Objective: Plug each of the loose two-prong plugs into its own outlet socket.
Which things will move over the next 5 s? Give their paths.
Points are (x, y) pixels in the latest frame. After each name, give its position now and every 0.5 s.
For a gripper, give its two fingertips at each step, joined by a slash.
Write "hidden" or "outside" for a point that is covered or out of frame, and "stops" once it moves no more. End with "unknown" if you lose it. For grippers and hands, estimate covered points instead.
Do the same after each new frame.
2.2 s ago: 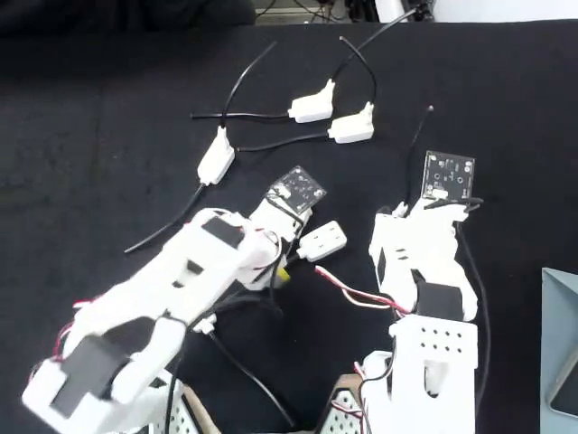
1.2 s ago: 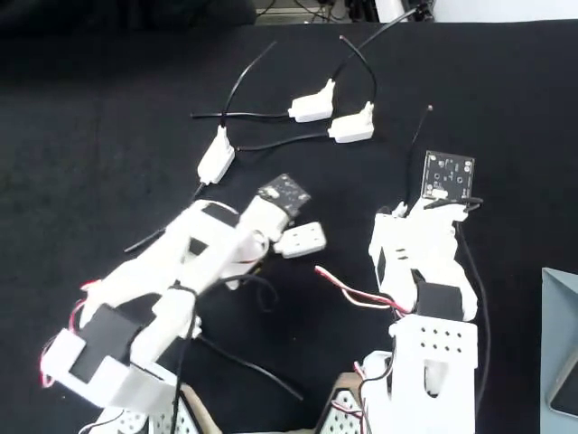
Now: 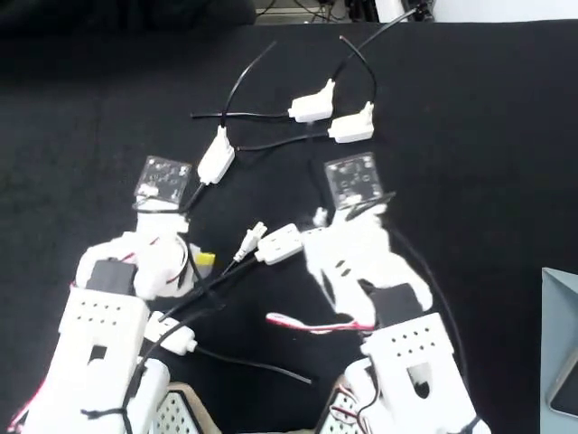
white outlet socket with black cord: (280, 244) (280, 244) (280, 244) (280, 245) (280, 246) (280, 246) (281, 255) (281, 261) stops
white two-prong plug with black cord: (320, 219) (294, 221) (286, 218) (287, 218) (291, 219) (292, 220) hidden hidden hidden (296, 250) hidden
left gripper: (211, 259)/(192, 250) (201, 254)/(179, 247) (199, 253)/(177, 246) (199, 253)/(177, 246) (199, 253)/(177, 246) (199, 253)/(177, 246) (199, 253)/(177, 246) (199, 253)/(177, 246) (208, 258)/(186, 248) (241, 267)/(220, 250) (262, 268)/(243, 249)
right gripper: (309, 222)/(327, 217) (284, 224)/(302, 217) (276, 222)/(294, 214) (278, 222)/(295, 214) (282, 223)/(299, 216) (283, 224)/(301, 217) (293, 238)/(309, 231) (291, 244)/(308, 237) (292, 233)/(314, 225) (343, 223)/(367, 220) (370, 217)/(391, 216)

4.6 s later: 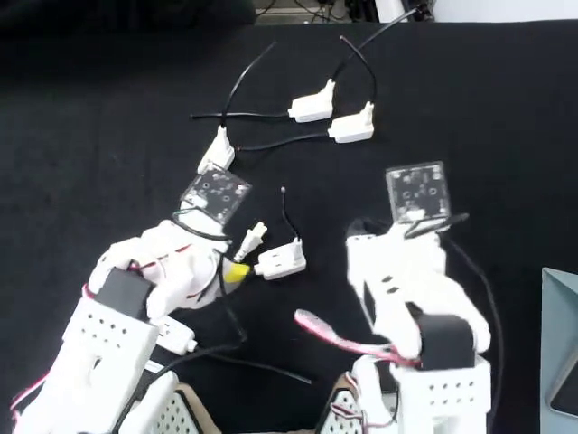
white outlet socket with black cord: (281, 261) (280, 259) (278, 257) (275, 250) (264, 219) (242, 187) (238, 166) (242, 161) stops
white two-prong plug with black cord: (296, 250) hidden hidden hidden hidden hidden (228, 142) stops
left gripper: (248, 269)/(228, 250) (265, 268)/(247, 248) (282, 266)/(265, 246) (293, 258)/(276, 238) (282, 224)/(261, 206) (257, 191)/(236, 175) (244, 170)/(220, 155) (218, 181)/(192, 168) (153, 234)/(135, 228) (115, 266)/(95, 264) (110, 275)/(92, 273)
right gripper: (356, 222)/(379, 220) (373, 215)/(394, 215) (391, 209)/(409, 211) (405, 204)/(421, 207) (405, 204)/(421, 207) (401, 206)/(417, 208) (397, 209)/(413, 210) (387, 213)/(403, 214) (338, 232)/(354, 225) (281, 257)/(284, 236) (253, 256)/(257, 233)

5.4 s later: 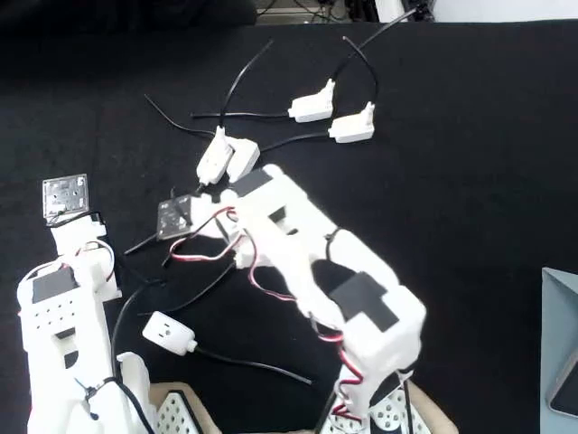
white outlet socket with black cord: (242, 161) (242, 161) (246, 153) (253, 142) (258, 134) stops
white two-prong plug with black cord: (228, 142) (228, 142) (231, 137) (236, 129) (239, 122) stops
white two-prong plug with black cord: hidden hidden hidden hidden (297, 232) (276, 220) (242, 235) (235, 250) (240, 259) hidden (262, 248)
left gripper: (110, 276)/(92, 274) (110, 276)/(92, 274) (107, 271)/(88, 269) (103, 263)/(83, 262) (94, 249)/(72, 250) (110, 214)/(91, 216) (162, 199)/(151, 200) (208, 204)/(201, 203) (229, 214)/(224, 212) (239, 224)/(234, 221) (200, 202)/(193, 200)
right gripper: (244, 255)/(250, 232) (245, 250)/(250, 236) (257, 247)/(263, 235) (274, 244)/(282, 233) (289, 237)/(300, 227) (266, 224)/(281, 216) (230, 238)/(247, 226) (225, 253)/(239, 240) (230, 258)/(244, 245) (233, 259)/(247, 247) (246, 250)/(263, 241)

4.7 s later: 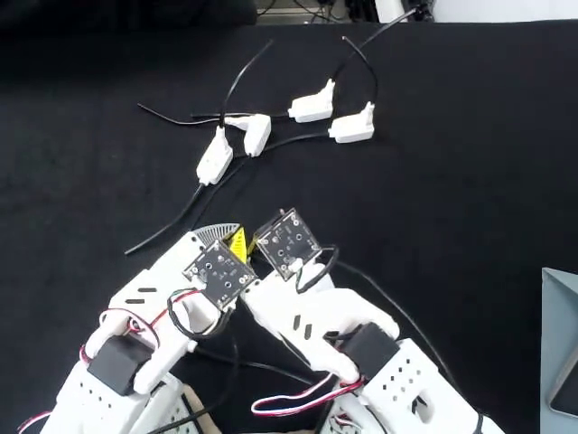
white two-prong plug with black cord: hidden (269, 244) (296, 228) stops
white outlet socket with black cord: (170, 334) (170, 334) (170, 334) (170, 334) (171, 332) (174, 321) (184, 299) (190, 274) (187, 263) stops
left gripper: (243, 227)/(238, 224) (183, 209)/(174, 206) (172, 282)/(159, 271) (167, 321)/(166, 301) (164, 339)/(173, 316) (179, 340)/(181, 310) (197, 313)/(191, 286) (210, 282)/(198, 259) (207, 261)/(194, 245) (203, 272)/(189, 247) (205, 279)/(190, 250)
right gripper: (235, 259)/(249, 247) (256, 242)/(275, 235) (284, 225)/(303, 221) stops

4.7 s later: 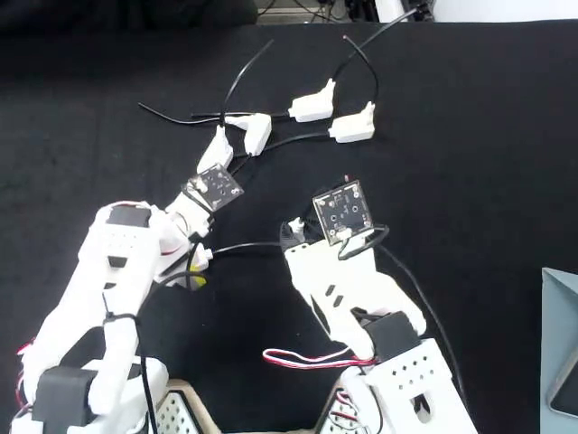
white two-prong plug with black cord: (296, 228) (296, 228) (296, 228) (296, 228) (297, 229) (297, 231) (297, 231) (274, 234) (234, 240) (217, 245) (215, 249)
white outlet socket with black cord: (186, 263) (193, 260) (198, 258) (198, 258) (209, 257) (223, 255) stops
left gripper: (202, 283)/(188, 250) (207, 277)/(191, 249) (210, 272)/(194, 248) (209, 270)/(193, 248) (219, 267)/(203, 246) (236, 264)/(214, 243) (202, 237)/(177, 221) (156, 234)/(132, 226) (120, 258)/(98, 255) (106, 268)/(85, 267) (106, 268)/(86, 267)
right gripper: (284, 225)/(303, 221) (284, 225)/(303, 221) (284, 225)/(303, 221) (284, 225)/(303, 221) (285, 226)/(304, 222) (285, 227)/(304, 222) (285, 227)/(304, 222) (262, 233)/(280, 226) (223, 243)/(240, 233) (206, 250)/(222, 239) (204, 255)/(220, 243)

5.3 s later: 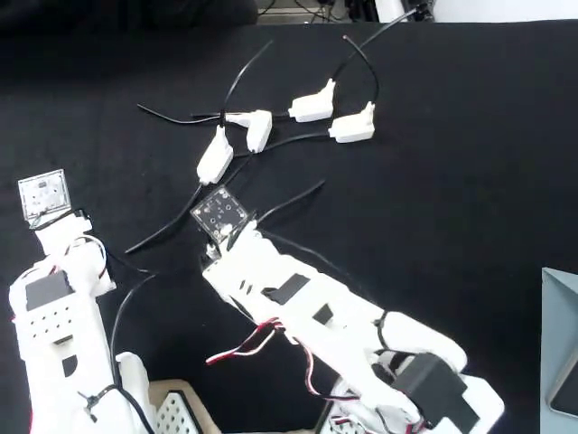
white two-prong plug with black cord: (213, 251) (213, 253) (214, 255) (215, 257) (216, 257) (216, 257) hidden hidden hidden hidden (188, 201)
white outlet socket with black cord: (226, 253) (226, 254) (227, 254) (227, 254) (227, 254) (227, 254) (227, 254) (223, 244) (196, 193) (189, 180) (193, 193)
left gripper: (107, 269)/(86, 268) (107, 269)/(86, 268) (107, 269)/(86, 268) (118, 268)/(95, 266) (174, 278)/(144, 266) (216, 290)/(188, 268) (233, 275)/(208, 255) (231, 265)/(208, 246) (206, 214)/(181, 198) (199, 200)/(173, 186) (204, 209)/(176, 195)
right gripper: (203, 259)/(219, 246) (204, 261)/(219, 248) (208, 260)/(223, 245) (226, 256)/(244, 240) (279, 237)/(304, 228) (293, 223)/(319, 217) stops

